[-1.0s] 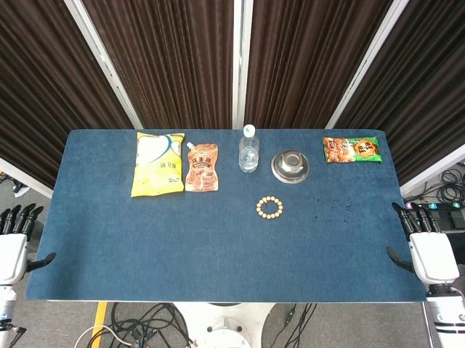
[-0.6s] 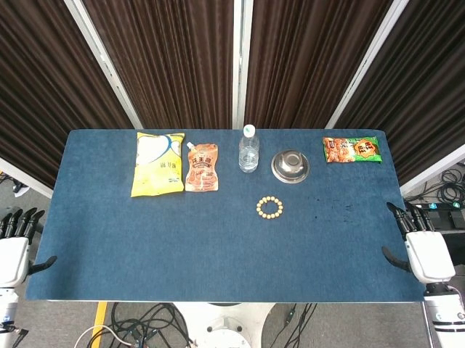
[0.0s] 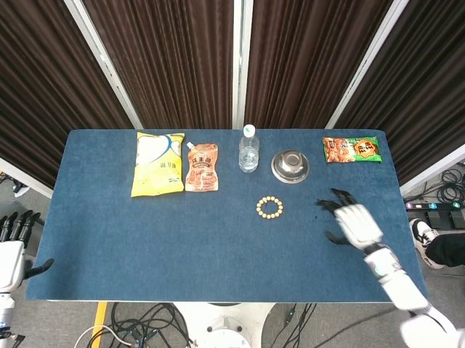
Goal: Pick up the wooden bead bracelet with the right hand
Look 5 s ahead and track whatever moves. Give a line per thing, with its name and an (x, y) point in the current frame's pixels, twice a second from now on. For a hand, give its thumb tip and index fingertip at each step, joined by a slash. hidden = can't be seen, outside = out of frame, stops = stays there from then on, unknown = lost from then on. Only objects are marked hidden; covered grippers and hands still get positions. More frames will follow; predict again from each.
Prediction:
wooden bead bracelet: (270, 207) (270, 207) (270, 207) (269, 208) (268, 210) (269, 207) (272, 202) (266, 208) (257, 213) (251, 217) (252, 218)
left robot hand: (53, 260)/(40, 213) (50, 262)/(35, 215) (47, 263)/(31, 217) (46, 264)/(30, 219) (49, 264)/(33, 217) (52, 262)/(37, 215) (53, 261)/(38, 215) stops
right robot hand: (326, 232)/(316, 203) (286, 214)/(282, 202) (267, 207)/(266, 202) (266, 210)/(265, 205) (268, 214)/(266, 206) (274, 207)/(271, 201) (273, 207)/(265, 203) (261, 210)/(253, 210) (253, 217)/(247, 215) (248, 220)/(242, 218) (250, 220)/(243, 217)

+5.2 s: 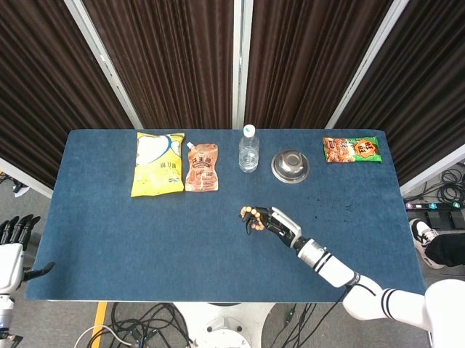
wooden bead bracelet: (252, 218) (251, 217) (248, 216) (251, 219) (256, 219) (259, 218) (259, 215) (260, 212) (262, 212) (259, 215) (259, 219)
left robot hand: (54, 262)/(40, 217) (54, 263)/(40, 217) (54, 263)/(40, 217) (55, 262)/(42, 216) (56, 261)/(42, 215) (57, 261)/(44, 215) (58, 260)/(46, 214) (60, 259)/(48, 213) (61, 258)/(49, 212) (63, 257)/(51, 210) (65, 253)/(52, 207)
right robot hand: (251, 220)/(244, 217) (254, 232)/(247, 214) (252, 233)/(244, 212) (256, 232)/(246, 216) (261, 231)/(253, 212) (264, 228)/(254, 213) (265, 227)/(254, 212) (266, 221)/(256, 210) (271, 217)/(265, 202) (297, 221)/(293, 192) (384, 225)/(389, 194)

